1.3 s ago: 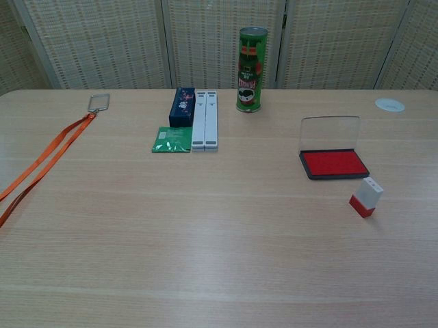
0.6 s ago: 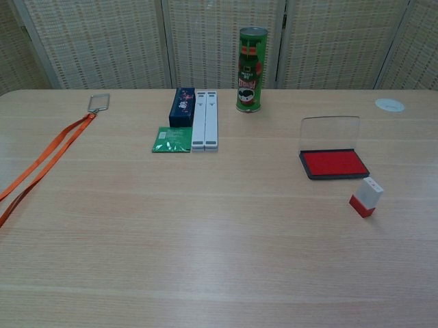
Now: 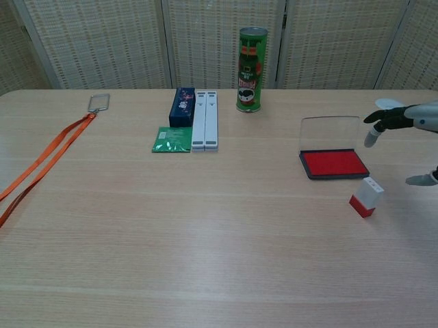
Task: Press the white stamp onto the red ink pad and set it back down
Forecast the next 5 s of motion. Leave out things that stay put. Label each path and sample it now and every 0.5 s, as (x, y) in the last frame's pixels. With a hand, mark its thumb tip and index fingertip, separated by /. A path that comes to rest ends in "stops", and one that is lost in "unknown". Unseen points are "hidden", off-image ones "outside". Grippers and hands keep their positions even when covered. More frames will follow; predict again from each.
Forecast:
white stamp with red base: (366, 197) (366, 197) (366, 197) (366, 197) (362, 193) (358, 188) (355, 162) (351, 148) (345, 150) (342, 153) (342, 154)
silver and black robot hand: (407, 181)/(368, 146) (387, 194)/(350, 160) (387, 200)/(355, 175) (378, 203)/(354, 181) (371, 193)/(354, 179) (368, 188)/(351, 175) (364, 163)/(348, 149) (358, 148)/(345, 136) (350, 149)/(340, 138) (346, 153)/(337, 142) (346, 155)/(337, 145)

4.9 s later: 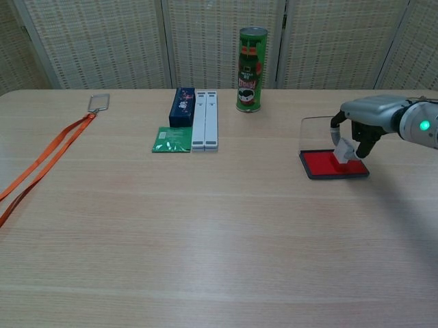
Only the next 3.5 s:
white stamp with red base: (342, 154) (341, 152) (342, 170) (343, 188) (346, 190) stops
silver and black robot hand: (346, 155)/(337, 145) (347, 152)/(335, 140) (349, 170)/(335, 158) (351, 189)/(336, 178) (353, 193)/(334, 176) (362, 199)/(318, 151) (403, 164)/(350, 93) outside

